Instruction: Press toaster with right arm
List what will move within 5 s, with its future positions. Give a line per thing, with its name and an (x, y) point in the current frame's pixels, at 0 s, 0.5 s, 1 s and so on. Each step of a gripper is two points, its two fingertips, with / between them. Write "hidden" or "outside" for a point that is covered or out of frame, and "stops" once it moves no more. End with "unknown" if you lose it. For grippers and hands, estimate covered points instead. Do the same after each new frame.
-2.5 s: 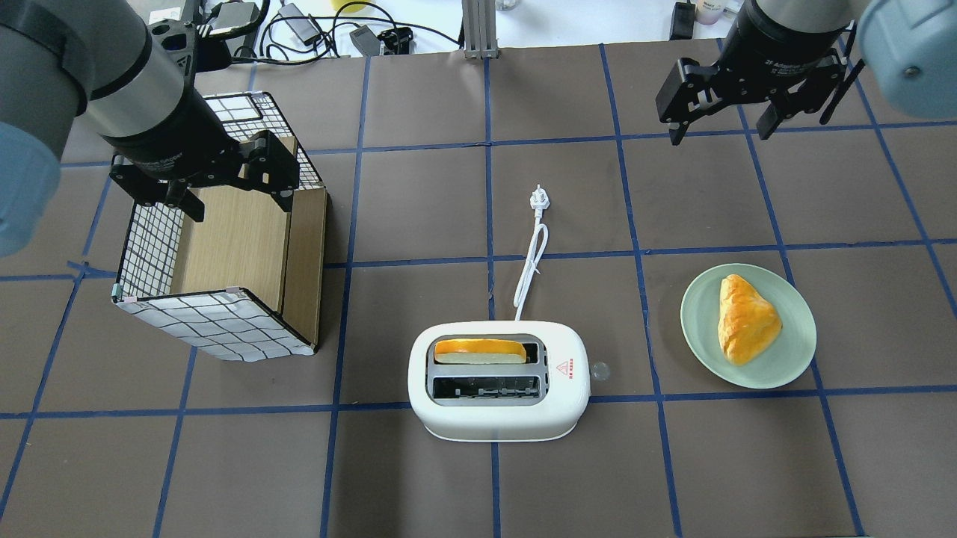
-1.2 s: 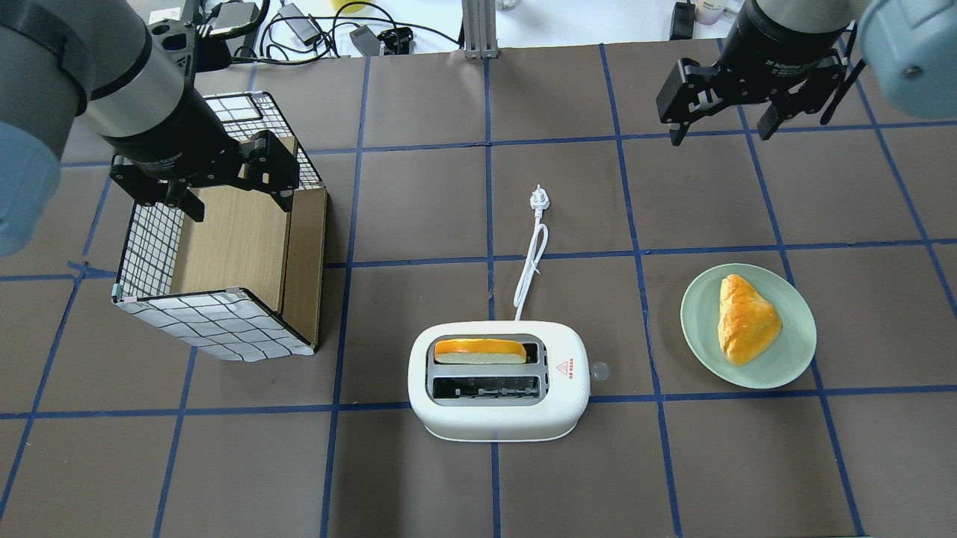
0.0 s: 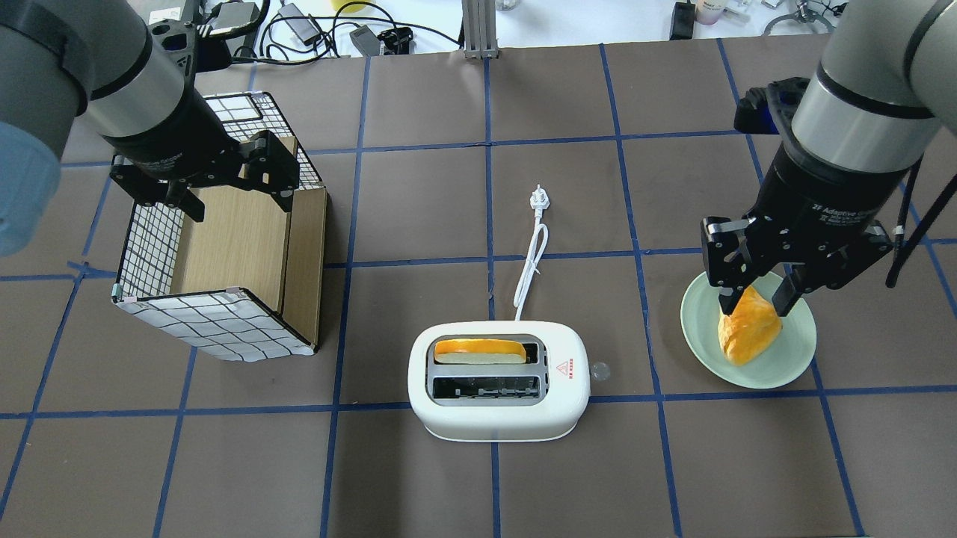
robot's right gripper: (722, 303)/(782, 305) (706, 333)/(714, 334) (645, 367)/(646, 367) (618, 364)/(619, 364) (612, 358)/(612, 358) (605, 376)/(605, 376) stops

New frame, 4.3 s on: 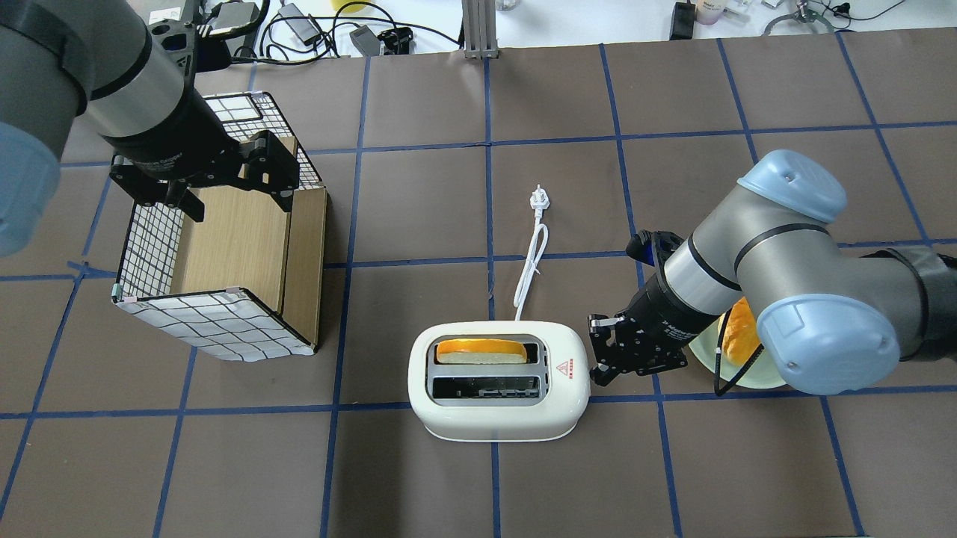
robot's right gripper: (600, 378)/(600, 378) (600, 378)/(600, 378) (604, 376)/(605, 376) (601, 386)/(601, 386) (602, 384)/(602, 384) (615, 344)/(615, 344) (634, 297)/(635, 297) (672, 225)/(685, 228) (678, 175)/(735, 180) (695, 152)/(775, 141) (700, 122)/(784, 110)

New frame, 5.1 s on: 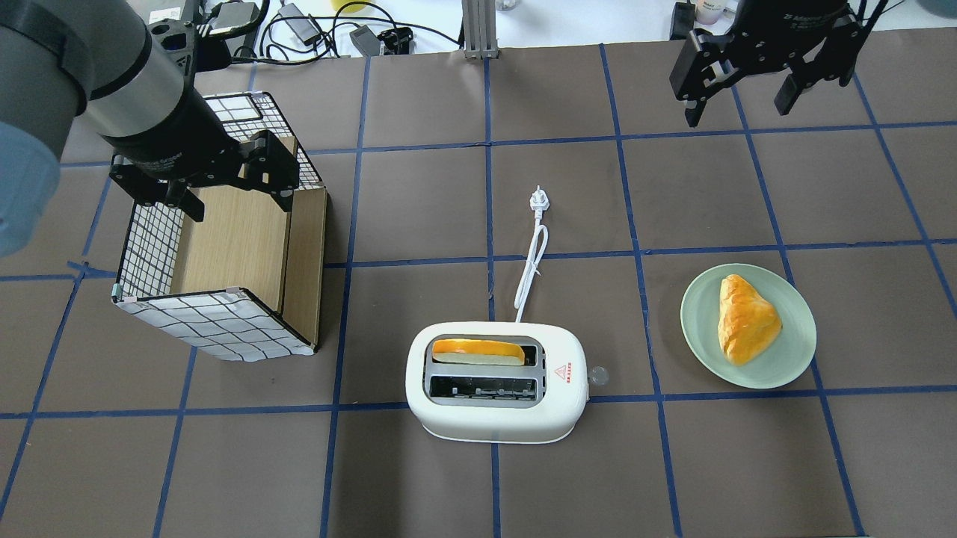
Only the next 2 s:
robot's right gripper: (692, 120)/(776, 109) (676, 119)/(758, 112) (673, 117)/(755, 111) (671, 120)/(751, 114) (667, 127)/(746, 123)

